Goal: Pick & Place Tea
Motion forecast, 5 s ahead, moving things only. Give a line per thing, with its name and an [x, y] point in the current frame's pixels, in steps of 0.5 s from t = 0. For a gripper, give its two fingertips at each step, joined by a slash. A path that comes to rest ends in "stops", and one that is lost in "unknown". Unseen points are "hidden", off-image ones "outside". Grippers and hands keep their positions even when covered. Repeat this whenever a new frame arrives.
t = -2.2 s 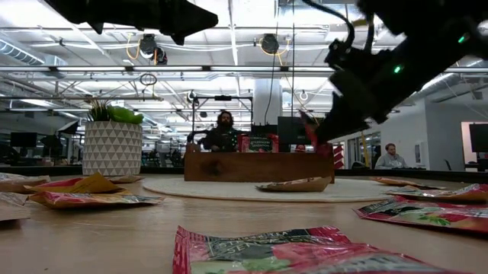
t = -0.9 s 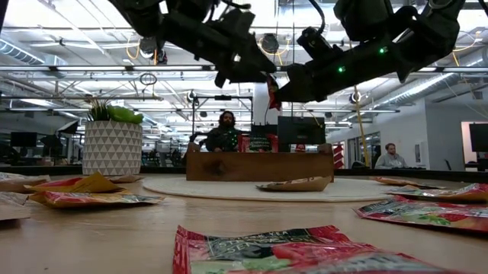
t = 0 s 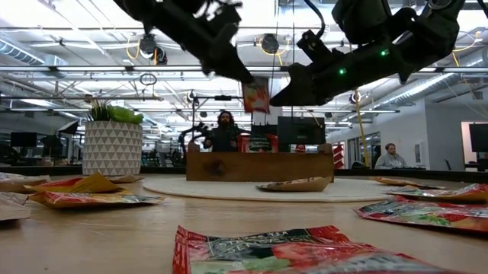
red strawberry tea packet: [256, 95] [253, 94] [253, 111] [255, 126] [257, 140] [258, 146] [257, 154] stops
robot's left gripper: [252, 79]/[252, 79] [247, 78]/[247, 78] [248, 99]/[248, 99] [253, 124]/[253, 124] [253, 135]/[253, 135] [254, 135]/[254, 135] [256, 132]/[256, 133] [244, 117]/[244, 117] [259, 140]/[259, 141] [257, 157]/[257, 157] [253, 159]/[253, 159]
robot's right gripper: [269, 104]/[272, 104] [280, 93]/[282, 94] [293, 86]/[295, 87] stops

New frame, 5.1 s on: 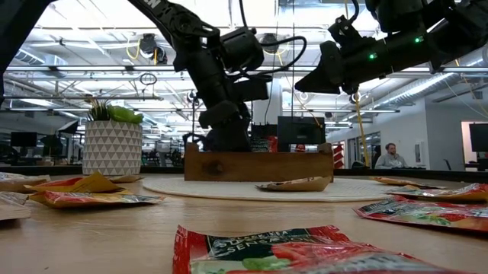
robot's left gripper: [254, 159]/[254, 159] [256, 152]/[256, 152] [253, 167]/[253, 167] [257, 164]/[257, 164] [256, 162]/[256, 162] [256, 166]/[256, 166] [262, 166]/[262, 166] [261, 172]/[261, 173] [259, 171]/[259, 171] [262, 166]/[262, 167] [262, 166]/[262, 166]

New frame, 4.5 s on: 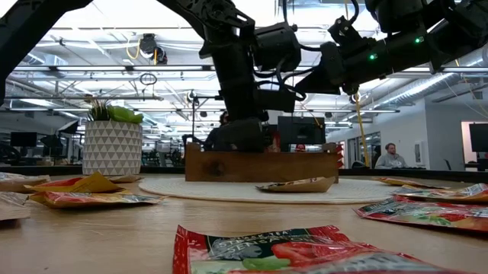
robot's left gripper: [262, 166]/[262, 167] [262, 166]/[262, 166] [269, 129]/[269, 129] [264, 66]/[264, 65] [213, 11]/[213, 9] outside stops
robot's right gripper: [293, 90]/[296, 91] [294, 91]/[296, 92] [294, 91]/[296, 92] [295, 83]/[297, 84] [307, 49]/[304, 55] [396, 117]/[396, 117] outside outside outside outside outside

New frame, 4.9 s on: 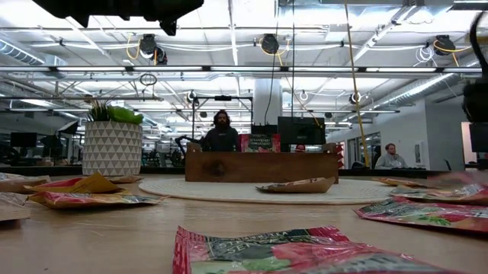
red strawberry tea packet: [464, 180] [366, 73] [292, 27] [258, 19] [253, 25] [253, 22] [248, 19] [246, 20] [245, 24] [228, 49] [250, 116]
red and yellow tea packet: [441, 195] [426, 197] [422, 198] stops
robot's left gripper: outside outside outside [228, 21]/[227, 18] [238, 16]/[237, 11] [238, 19]/[237, 8] [237, 25]/[238, 15] [237, 21]/[238, 11] [236, 13]/[236, 13] [222, 42]/[222, 42] [250, 104]/[250, 104]
robot's right gripper: outside [380, 47]/[380, 47] [292, 46]/[292, 46] [268, 33]/[268, 33] [266, 41]/[266, 41] [264, 36]/[264, 36] [259, 31]/[259, 31] [259, 34]/[259, 34] [257, 44]/[258, 44] [293, 42]/[296, 43] [324, 48]/[326, 50]

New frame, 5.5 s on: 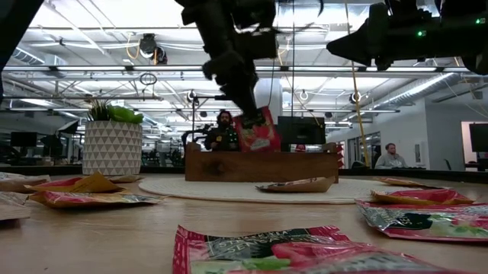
red strawberry tea packet: [256, 133] [256, 141] [256, 149] [259, 155] stops
robot's left gripper: [256, 121]/[256, 121] [255, 126]/[255, 126] [259, 134]/[259, 135] [260, 133]/[259, 135] [263, 80]/[263, 81] [242, 83]/[235, 75] [229, 20]/[224, 12] [180, 43]/[168, 31] [151, 89]/[114, 80] [224, 122]/[181, 137] [222, 135]/[179, 152]
robot's right gripper: [324, 50]/[326, 52] [324, 50]/[326, 52] [324, 50]/[326, 52] [324, 50]/[326, 52] [323, 52]/[325, 54] [322, 54]/[323, 56] [326, 20]/[323, 25] [337, 1]/[332, 7] stops

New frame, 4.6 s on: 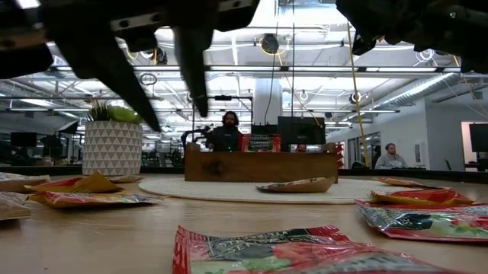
red strawberry tea packet: [288, 259] [288, 259] [288, 259] [303, 259] [342, 253] [381, 237] [385, 208] [279, 138] [278, 113] [268, 110] [261, 140]
robot's left gripper: [216, 118]/[175, 133] [243, 120]/[203, 138] [266, 170]/[226, 196] [327, 123]/[196, 191] [362, 231]/outside outside [273, 210]/[273, 210] [257, 103]/[257, 103] [263, 81]/[263, 81] [252, 88]/[252, 88] [235, 123]/[235, 123]
robot's right gripper: outside/[333, 4] [337, 2]/[332, 8] [334, 14]/[329, 20] [334, 18]/[329, 26] [334, 24]/[329, 31] [334, 30]/[329, 37] [335, 36]/[330, 43] [335, 38]/[330, 45] [335, 39]/[330, 46] [335, 41]/[330, 47] [336, 53]/[331, 57]

